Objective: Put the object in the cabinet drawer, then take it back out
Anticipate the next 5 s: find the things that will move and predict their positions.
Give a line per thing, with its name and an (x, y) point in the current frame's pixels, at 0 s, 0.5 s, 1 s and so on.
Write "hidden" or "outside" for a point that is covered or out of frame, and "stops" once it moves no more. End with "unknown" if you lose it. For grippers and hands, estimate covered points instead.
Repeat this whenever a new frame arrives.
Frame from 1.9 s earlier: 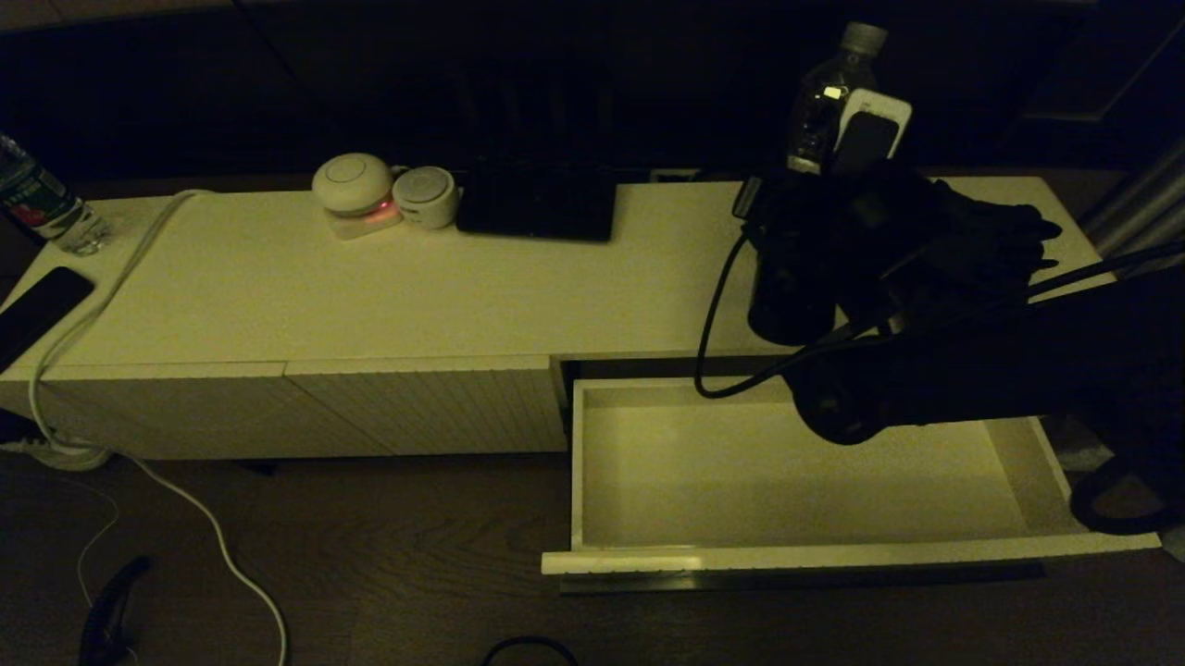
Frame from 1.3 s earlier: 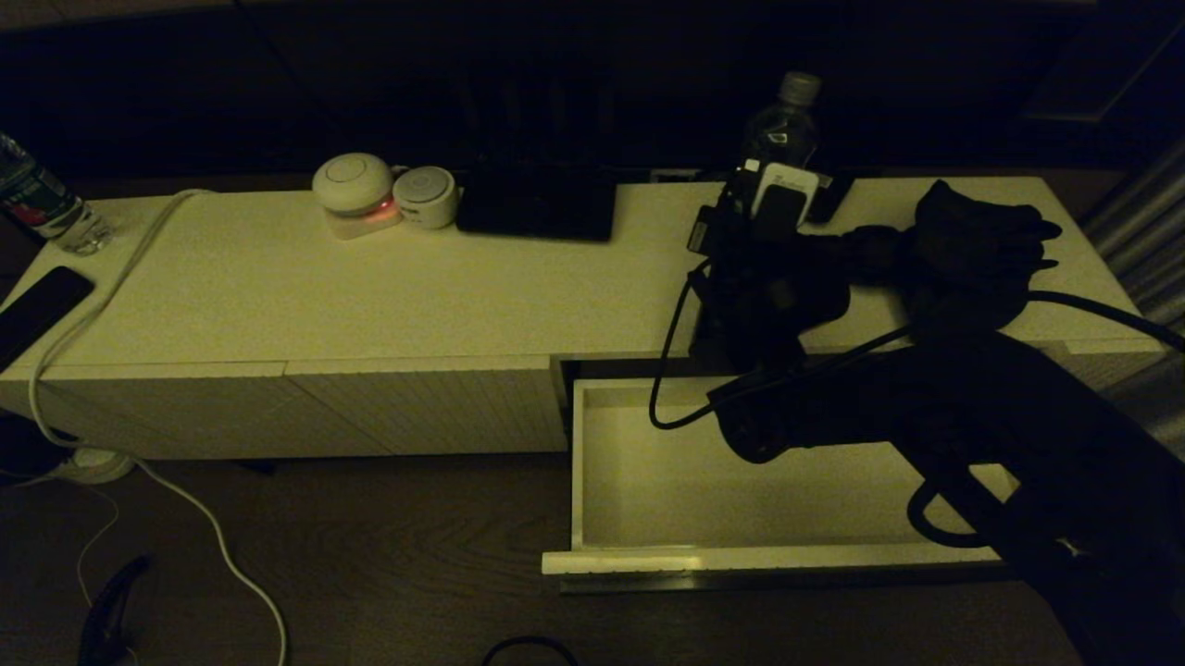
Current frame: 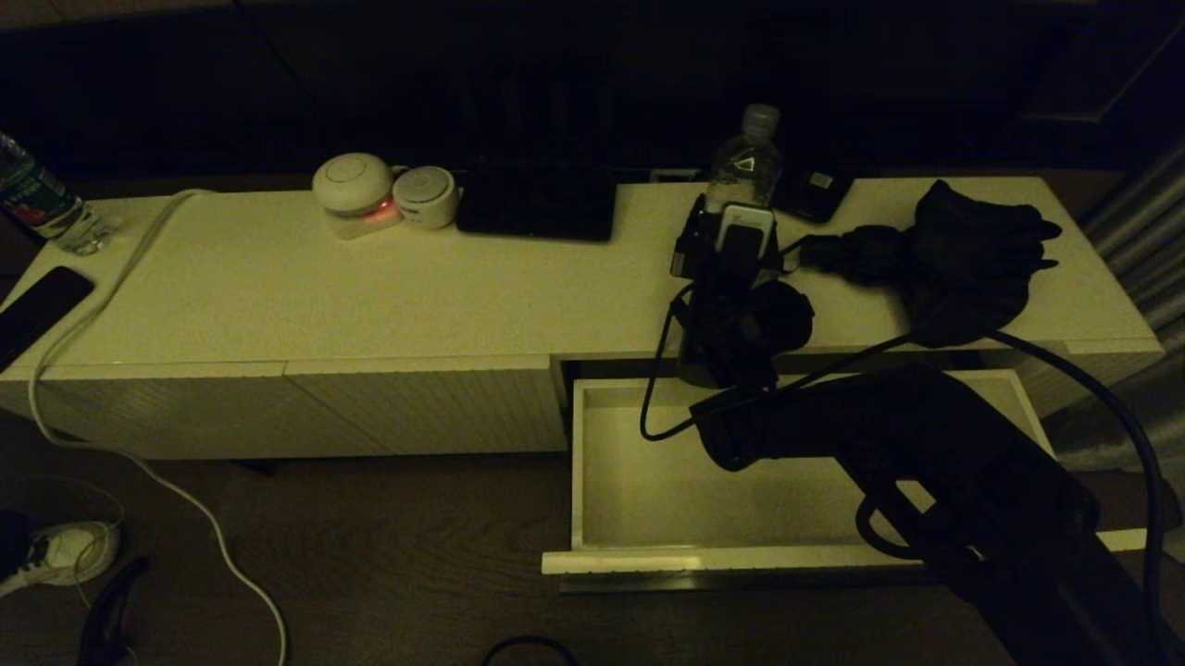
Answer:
robot's right gripper: (720, 214) (725, 200) (744, 175) (811, 76) outside (1137, 24) (1025, 449) outside outside outside (905, 605)

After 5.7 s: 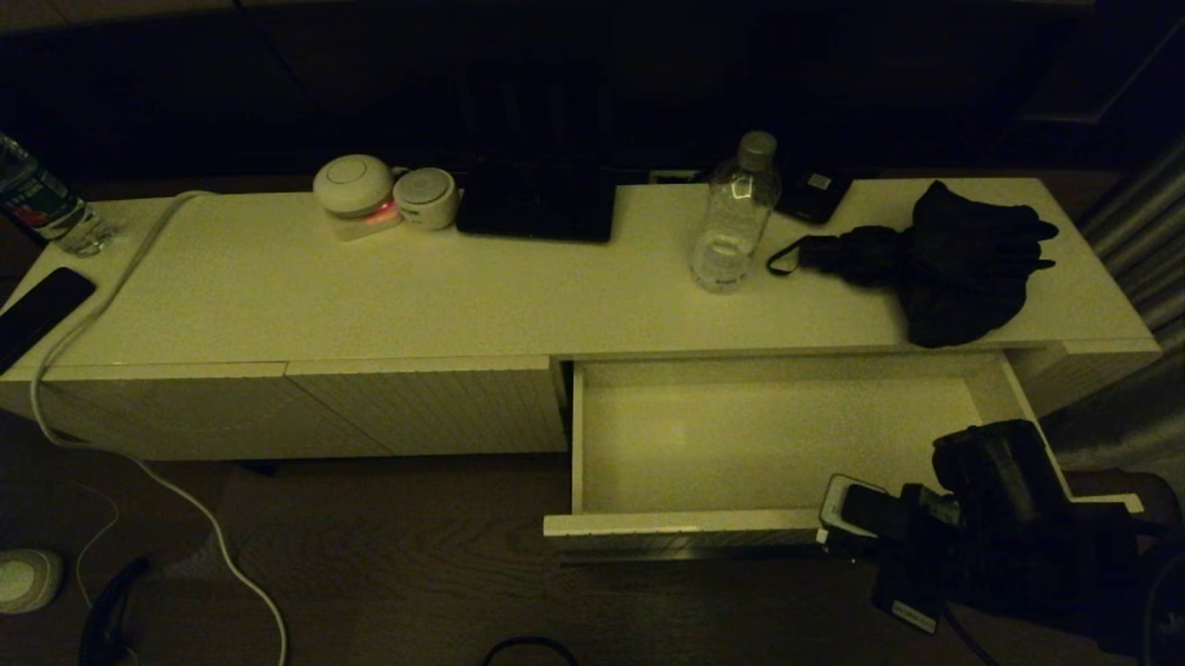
white cabinet drawer: (815, 451) (807, 419) (799, 387) (793, 370) (790, 360) stops
robot's right gripper: (863, 538) (837, 470) (821, 424) (801, 402) (796, 388) (804, 377) (876, 400) (1091, 428) outside stops

